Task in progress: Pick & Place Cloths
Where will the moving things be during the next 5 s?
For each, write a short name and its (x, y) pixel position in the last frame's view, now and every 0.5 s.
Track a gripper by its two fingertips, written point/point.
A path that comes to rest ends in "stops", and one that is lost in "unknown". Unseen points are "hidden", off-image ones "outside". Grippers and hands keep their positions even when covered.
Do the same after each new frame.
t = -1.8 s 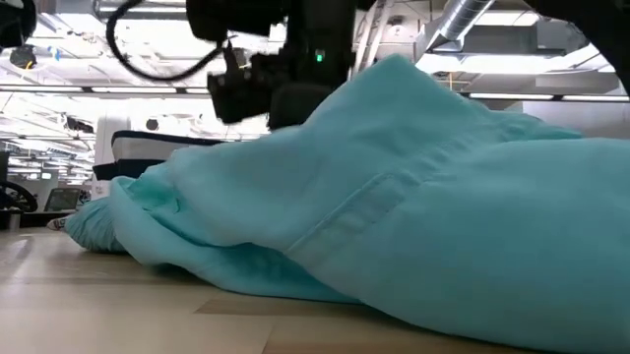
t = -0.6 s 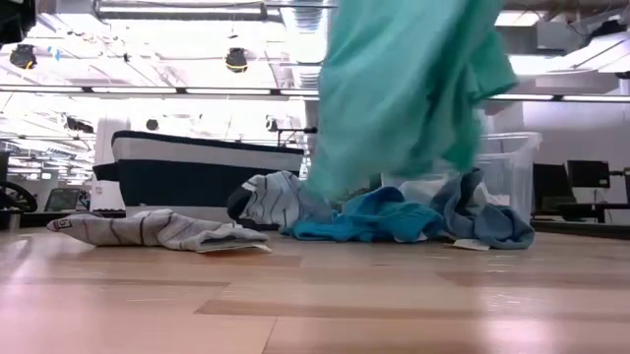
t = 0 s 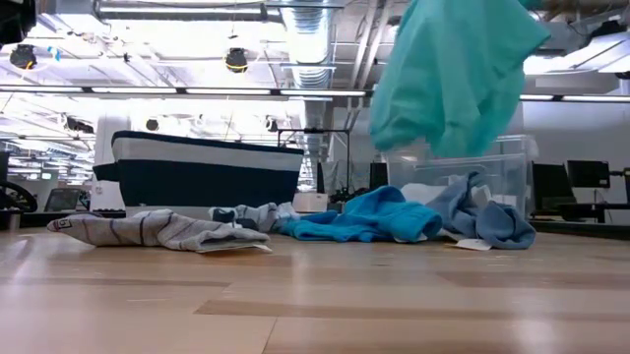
mint green garment: (455, 74) (500, 71) (481, 110) (465, 144) (461, 155) (461, 157) (469, 174) (472, 179) stops
robot's right gripper: outside outside (428, 16)/(428, 16) (455, 140)/(455, 140) (465, 182)/(466, 182) (448, 144)/(453, 144) (466, 205)/(467, 205) (457, 215)/(458, 215) (449, 131)/(453, 132) (474, 164)/(475, 164) (468, 194)/(469, 194)

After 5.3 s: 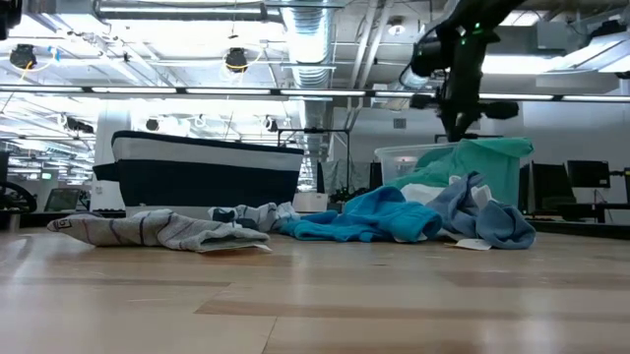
mint green garment: (469, 181) (469, 183) (470, 185) (475, 184) (476, 184) (476, 184) (464, 184) (450, 184) (449, 184) (431, 181) (413, 179)
clear plastic bin: (449, 184) (449, 184) (449, 184) (456, 184) (458, 184) (458, 184) (446, 184) (432, 184) (431, 184) (417, 183) (405, 182)
robot's right gripper: (451, 151)/(451, 151) (427, 165)/(427, 165) (440, 220)/(440, 220) (443, 191)/(443, 191) (503, 108)/(505, 108) (551, 133)/(588, 129) (522, 154)/(548, 154) (511, 145)/(515, 146) (523, 149)/(523, 149) (496, 163)/(496, 163) (441, 99)/(441, 99)

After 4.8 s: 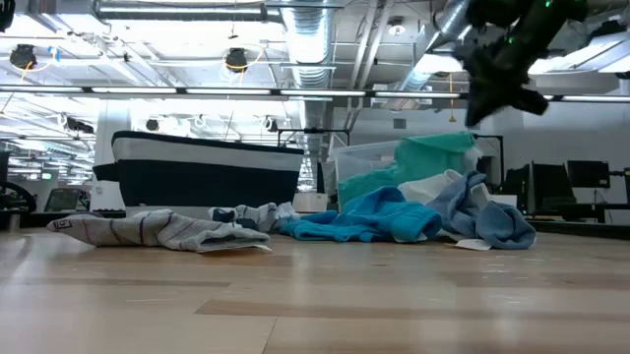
mint green garment: (413, 179) (413, 179) (413, 179) (413, 179) (413, 179) (408, 178) (402, 179) (398, 180) (395, 182) (392, 190) (403, 182)
clear plastic bin: (405, 182) (405, 182) (405, 182) (405, 182) (405, 182) (402, 182) (400, 182) (400, 182) (399, 182) (398, 182) (417, 175)
robot's right gripper: (465, 127)/(465, 127) (454, 89)/(454, 89) (486, 122)/(463, 108) (486, 146)/(462, 125) (474, 146)/(458, 128) (463, 139)/(461, 137) (438, 119)/(438, 119) (423, 157)/(423, 157) (393, 166)/(393, 166) (383, 202)/(383, 202) (405, 166)/(405, 166)

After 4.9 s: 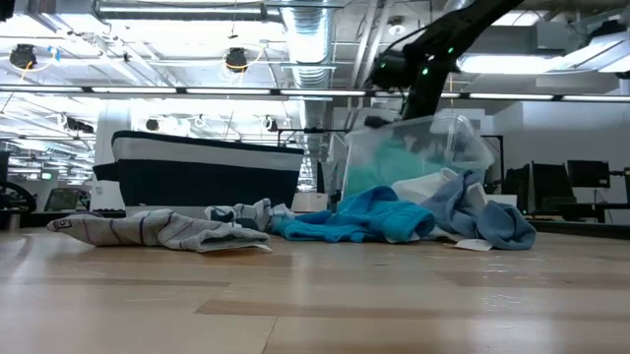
mint green garment: (402, 181) (409, 185) (392, 178) (400, 184) (405, 187) (407, 192) (426, 193) (459, 195) (472, 194) (474, 190) (475, 189)
clear plastic bin: (417, 173) (417, 183) (399, 172) (402, 186) (407, 187) (408, 186) (430, 187) (465, 188) (478, 188) stops
robot's right gripper: (398, 173)/(398, 173) (427, 176)/(427, 176) (420, 198)/(420, 198) (422, 161)/(422, 161) (391, 184)/(391, 184) (409, 221)/(409, 221) (435, 210)/(435, 210) (473, 221)/(473, 221) (470, 214)/(473, 214) (456, 168)/(474, 174) (435, 42)/(447, 65)

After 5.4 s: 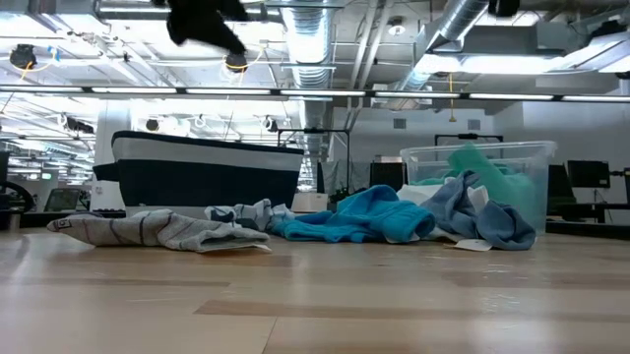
gray striped sock: (157, 230) (157, 230) (157, 230) (163, 229) (153, 53) hidden hidden hidden hidden hidden hidden
bright blue cloth: (360, 218) (360, 218) (360, 218) (360, 218) (360, 218) (360, 218) (360, 218) (360, 218) (360, 218) (354, 220) (354, 165)
robot's left gripper: (246, 49)/(249, 21) (248, 138)/(253, 122) (235, 208)/(238, 205) (219, 246)/(218, 248) (231, 10)/(231, 10) outside outside outside outside outside outside
robot's right gripper: outside outside outside outside outside outside outside/(377, 10) (381, 105)/(397, 124) (371, 180)/(381, 180) (386, 253)/(396, 245) (381, 118)/(382, 118)

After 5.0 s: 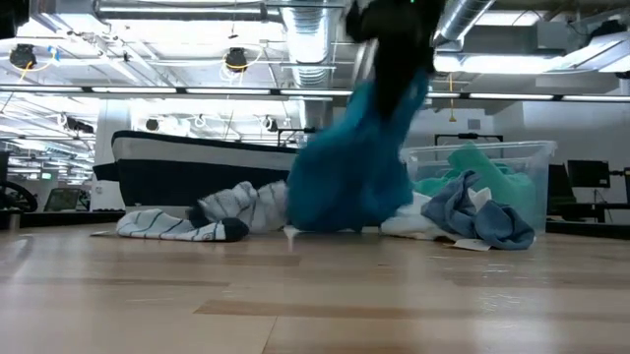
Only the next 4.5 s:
mint green garment: (475, 189) (475, 189) (475, 190) (475, 191) (478, 194) (480, 197) stops
bright blue cloth: (354, 165) (418, 100) (439, 122) (459, 144) (465, 157) (471, 170) (476, 183) (476, 176) stops
robot's left gripper: outside outside outside outside outside outside outside outside outside (264, 125)/(260, 109)
robot's right gripper: (381, 118)/(382, 118) (436, 60)/(439, 61) (471, 61)/(474, 61) (463, 119)/(466, 118) (457, 150)/(460, 150) (447, 176)/(450, 176) (470, 206)/(475, 207) (461, 192)/(472, 193) (446, 94)/(473, 106) (472, 21)/(494, 47)

